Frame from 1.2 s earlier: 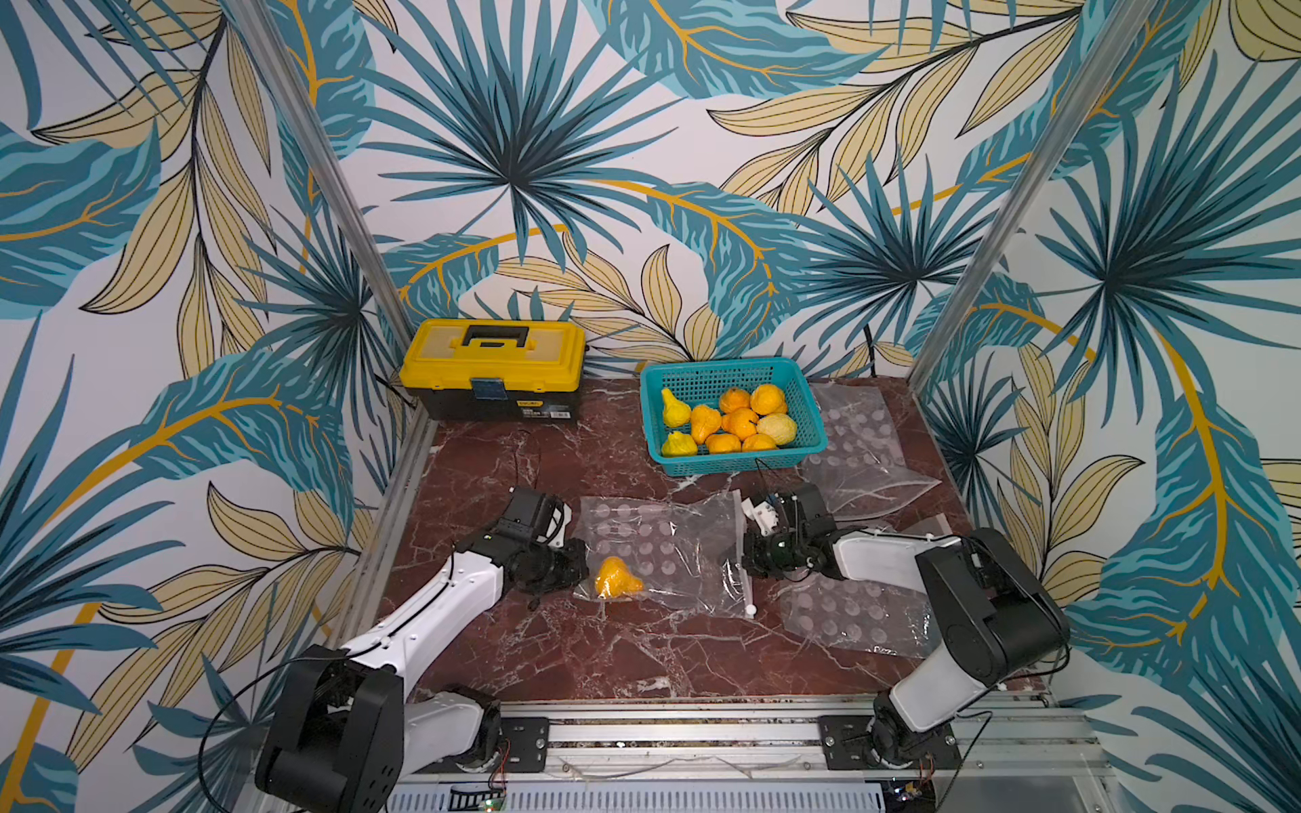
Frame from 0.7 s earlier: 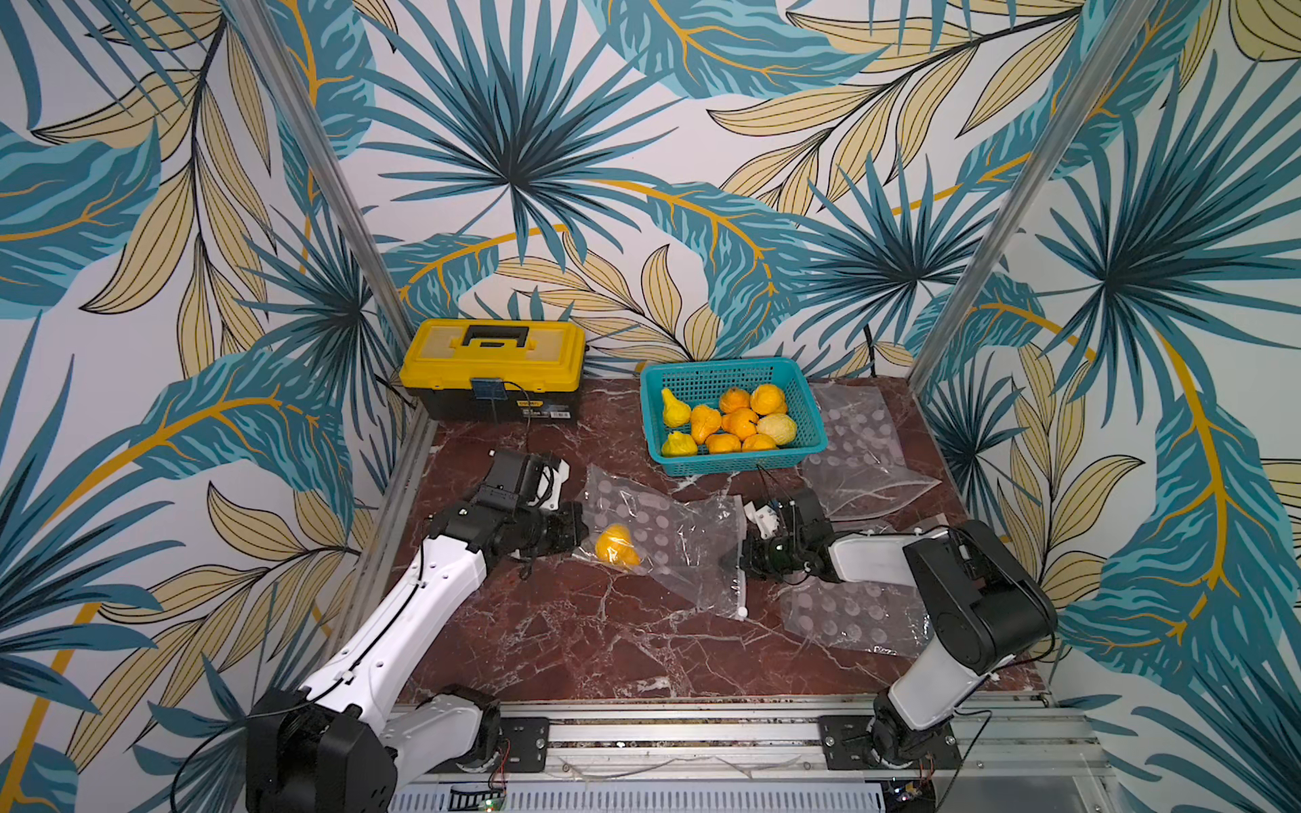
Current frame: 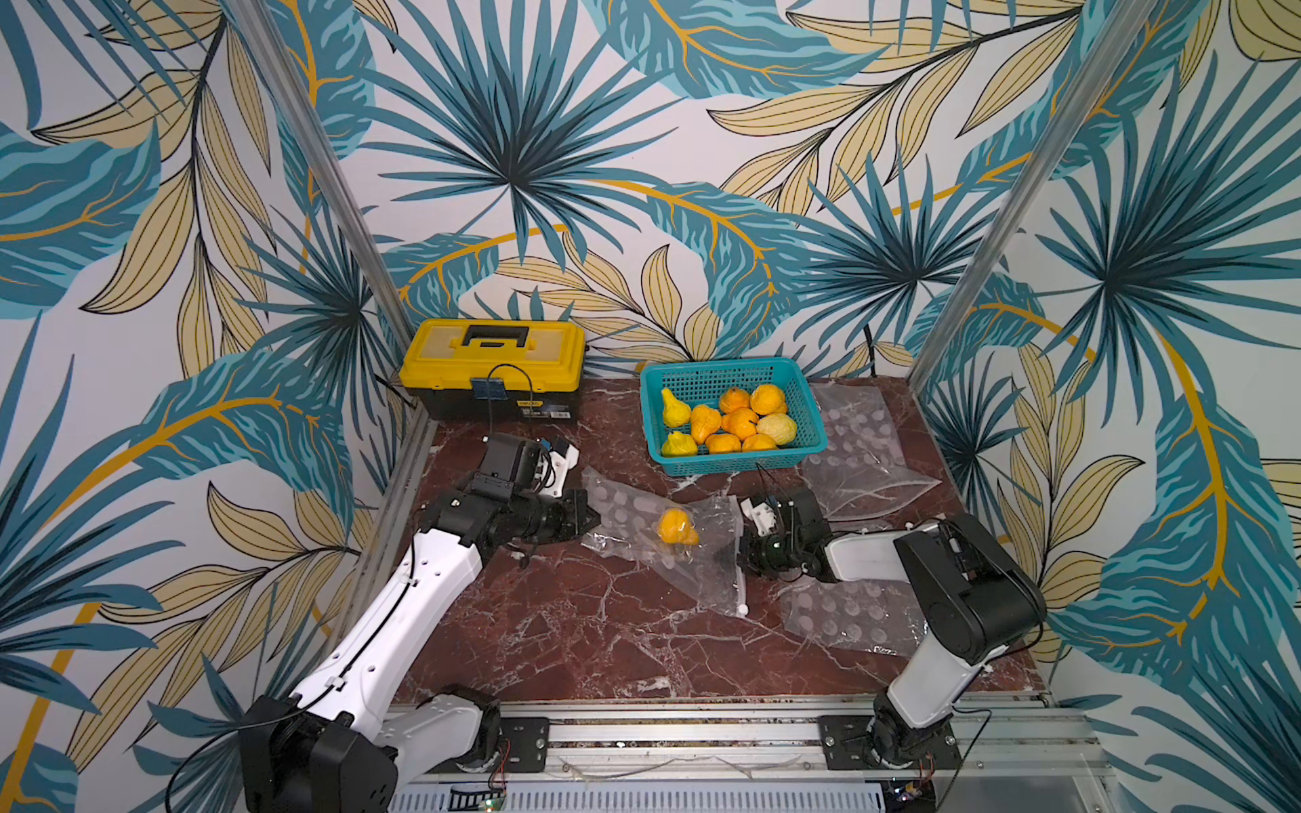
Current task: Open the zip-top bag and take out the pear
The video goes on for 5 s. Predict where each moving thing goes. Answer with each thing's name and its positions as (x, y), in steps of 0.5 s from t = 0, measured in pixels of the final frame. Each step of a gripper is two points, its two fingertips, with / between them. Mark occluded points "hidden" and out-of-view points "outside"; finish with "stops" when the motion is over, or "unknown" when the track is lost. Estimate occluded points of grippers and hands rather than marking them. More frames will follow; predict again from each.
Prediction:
yellow pear: (677, 528) (675, 545) (671, 543) (666, 541) (664, 541) (662, 541) (660, 541) (657, 542) (671, 537) (736, 528) (768, 437)
clear dotted zip-top bag: (667, 539) (653, 551) stops
robot's left gripper: (599, 519)/(599, 519) (569, 552)/(575, 551) (578, 493)/(598, 489) (600, 526)/(617, 523) (607, 544)/(621, 541) (625, 556)/(635, 555) (628, 560)/(633, 560) (637, 560)/(637, 560) (636, 563)/(636, 563) (633, 563)/(633, 563) (621, 543)/(633, 543)
robot's right gripper: (717, 558)/(719, 559) (716, 558)/(718, 559) (714, 564)/(718, 566) (710, 559)/(716, 560) (714, 555)/(721, 556) (710, 538)/(721, 537) (680, 542)/(698, 530) (649, 558)/(665, 534) (657, 551)/(672, 531) (723, 540)/(748, 526) (753, 447)/(783, 442)

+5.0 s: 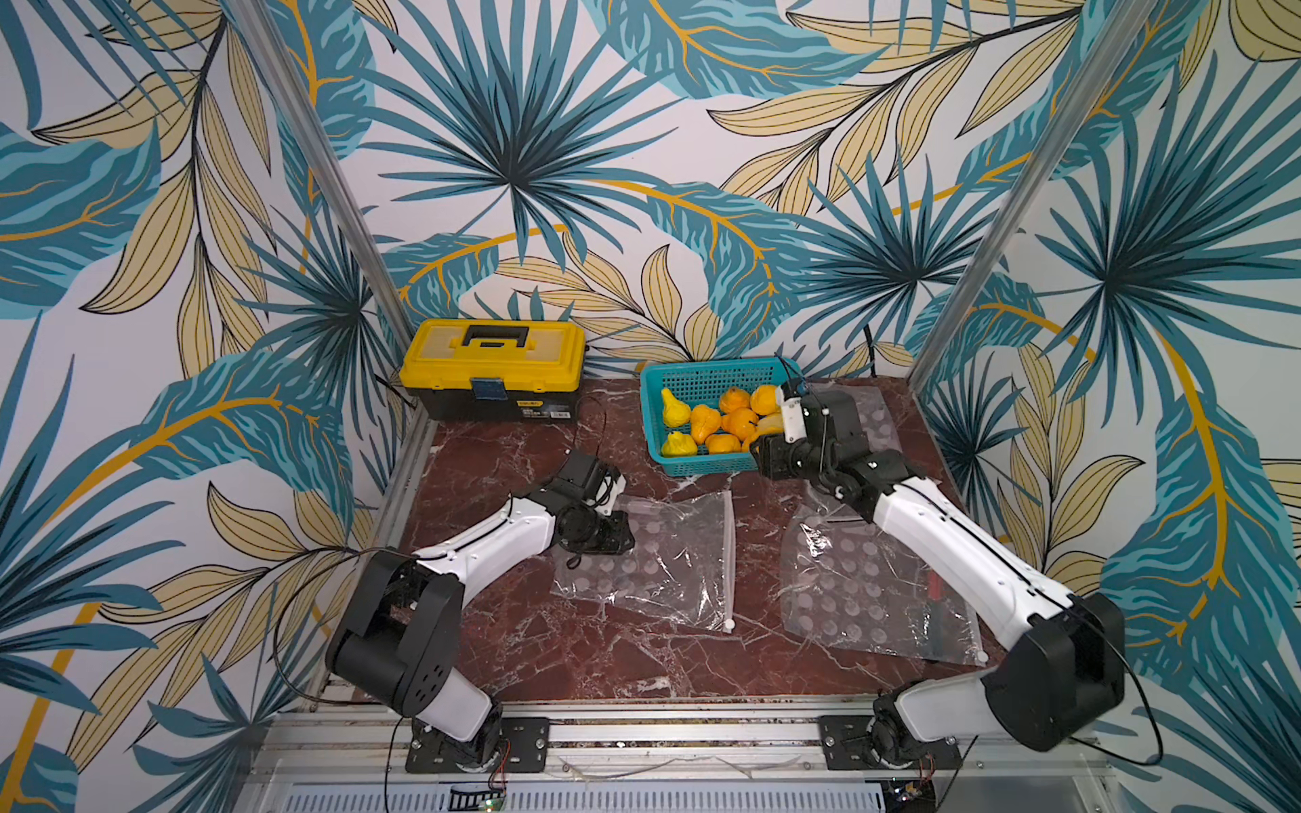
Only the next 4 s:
yellow pear: (768, 437) (728, 421) (709, 423) stops
robot's left gripper: (621, 543)/(633, 543) (570, 514)/(599, 512) (552, 536)/(581, 534) (556, 513)/(556, 513) (500, 490)/(505, 489) (469, 513)/(515, 495) (476, 501)/(523, 492) (483, 483)/(530, 479) (494, 480)/(541, 482)
robot's right gripper: (753, 447)/(783, 442) (719, 422)/(744, 418) (713, 428)/(747, 421) (747, 416)/(788, 407) (809, 477)/(856, 471) (847, 522)/(901, 531) (840, 483)/(891, 493) stops

